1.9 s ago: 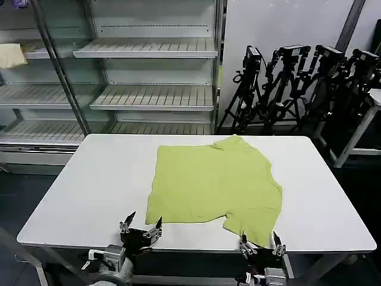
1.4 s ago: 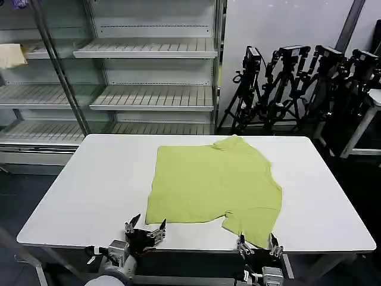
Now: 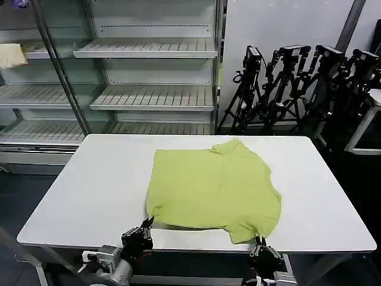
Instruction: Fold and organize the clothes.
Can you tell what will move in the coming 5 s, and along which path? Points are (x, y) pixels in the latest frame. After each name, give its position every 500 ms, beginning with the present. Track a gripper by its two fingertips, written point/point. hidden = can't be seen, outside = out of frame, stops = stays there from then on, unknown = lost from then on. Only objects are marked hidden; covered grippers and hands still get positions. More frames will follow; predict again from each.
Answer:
lime green T-shirt: (216, 191) (215, 184) (215, 178) (215, 177) (214, 177) (214, 176) (214, 176) (214, 178) (214, 182) (213, 185) (213, 192)
robot's left gripper: (150, 215)/(151, 215) (151, 208)/(152, 208) (154, 195)/(155, 195) (154, 185)/(155, 185) (154, 183)/(157, 183) (144, 182)/(164, 185) (146, 190)/(167, 192) (157, 194)/(158, 194) (155, 197)/(156, 197) (151, 201)/(152, 202) (140, 215)/(152, 217)
robot's right gripper: (260, 224)/(260, 224) (268, 204)/(268, 204) (263, 190)/(263, 190) (256, 180)/(256, 180) (246, 175)/(249, 175) (238, 177)/(258, 174) (256, 184)/(277, 183) (269, 194)/(269, 194) (268, 199)/(268, 199) (269, 205)/(269, 205) (261, 221)/(284, 220)

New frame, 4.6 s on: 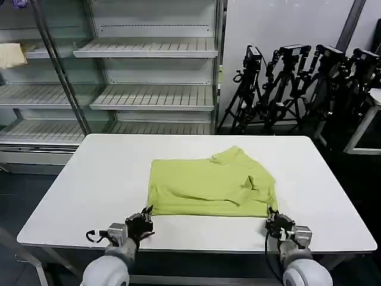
lime green T-shirt: (213, 186) (213, 193) (212, 200) (212, 204) (211, 205) (211, 205) (210, 204) (210, 205) (210, 205) (208, 205) (206, 204)
robot's left gripper: (150, 204)/(151, 204) (134, 218)/(156, 221) (124, 214)/(148, 217) (128, 196)/(150, 198) (136, 176)/(157, 177) (142, 169)/(161, 169) (143, 173)/(161, 172) (151, 174)/(152, 174) (153, 175)/(154, 175) (148, 169)/(148, 169) (144, 168)/(145, 168)
robot's right gripper: (270, 207)/(270, 207) (262, 223)/(285, 222) (271, 207)/(296, 205) (254, 177)/(276, 176) (238, 160)/(257, 159) (231, 157)/(249, 156) (237, 158)/(239, 158) (237, 162)/(237, 162) (238, 163)/(238, 163) (241, 156)/(241, 156) (246, 153)/(246, 153)

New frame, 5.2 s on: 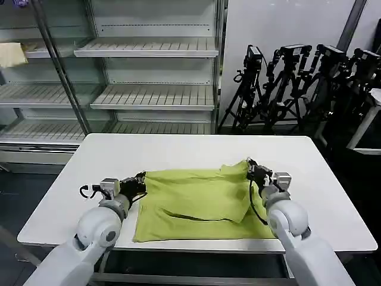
lime green T-shirt: (205, 204) (209, 211) (212, 215) (213, 215) (214, 215) (215, 215) (215, 215) (202, 213) (174, 209) (170, 206) (188, 208)
robot's left gripper: (144, 170)/(145, 170) (143, 182)/(144, 183) (135, 197)/(156, 201) (134, 201)/(156, 203) (138, 208)/(160, 206) (150, 205)/(151, 205) (154, 208)/(155, 208) (146, 203)/(147, 202) (108, 186)/(109, 186) (120, 177)/(121, 176) (165, 181)/(166, 180)
robot's right gripper: (249, 159)/(249, 159) (263, 173)/(263, 173) (258, 189)/(279, 189) (266, 195)/(288, 195) (269, 205)/(293, 206) (269, 210)/(293, 212) (270, 211)/(295, 213) (272, 211)/(297, 213) (272, 210)/(297, 213) (269, 215)/(294, 217) (269, 214)/(294, 217)

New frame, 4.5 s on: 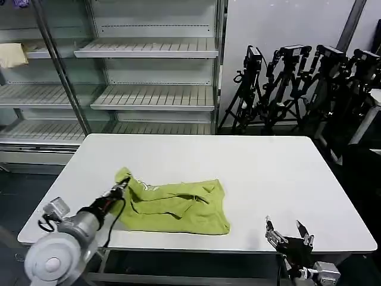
lime green T-shirt: (170, 206) (188, 208) (193, 208) (196, 208) (196, 207) (196, 207) (196, 207) (196, 207) (192, 207) (186, 207) (177, 206)
robot's left gripper: (120, 177)/(121, 176) (165, 181)/(166, 180) (197, 186)/(198, 185) (203, 188)/(220, 181) (193, 183)/(210, 177) (160, 190)/(178, 186) (159, 198)/(176, 194) (162, 200)/(177, 194) (175, 200)/(175, 200) (175, 197)/(175, 197) (149, 189)/(149, 189)
robot's right gripper: (269, 215)/(294, 217) (269, 214)/(294, 217) (271, 214)/(296, 218) (269, 213)/(293, 216) (266, 211)/(291, 214) (264, 210)/(289, 213) (267, 209)/(291, 213) (268, 210)/(293, 214) (273, 210)/(299, 215) (278, 209)/(304, 215) (275, 207)/(301, 212)

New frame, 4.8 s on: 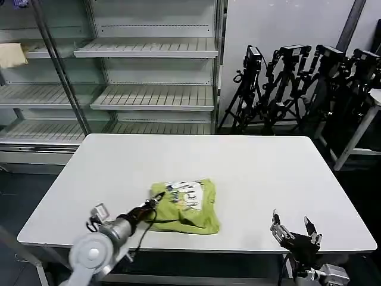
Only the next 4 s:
lime green T-shirt: (183, 207) (169, 205) (155, 202) (147, 200) (166, 197) (184, 195) (199, 193) stops
robot's left gripper: (168, 193)/(168, 193) (102, 168)/(102, 168) (113, 173)/(114, 174) (172, 193)/(173, 193) (200, 175)/(216, 186) (218, 173)/(238, 182) (185, 172)/(206, 176) (137, 179)/(160, 181) (122, 184)/(148, 186)
robot's right gripper: (278, 208)/(304, 214) (270, 204)/(295, 209) (268, 202)/(292, 206) (272, 206)/(298, 211) (276, 205)/(302, 210) (280, 202)/(308, 206) (278, 195)/(306, 198) (269, 193)/(297, 194) (267, 192)/(296, 192)

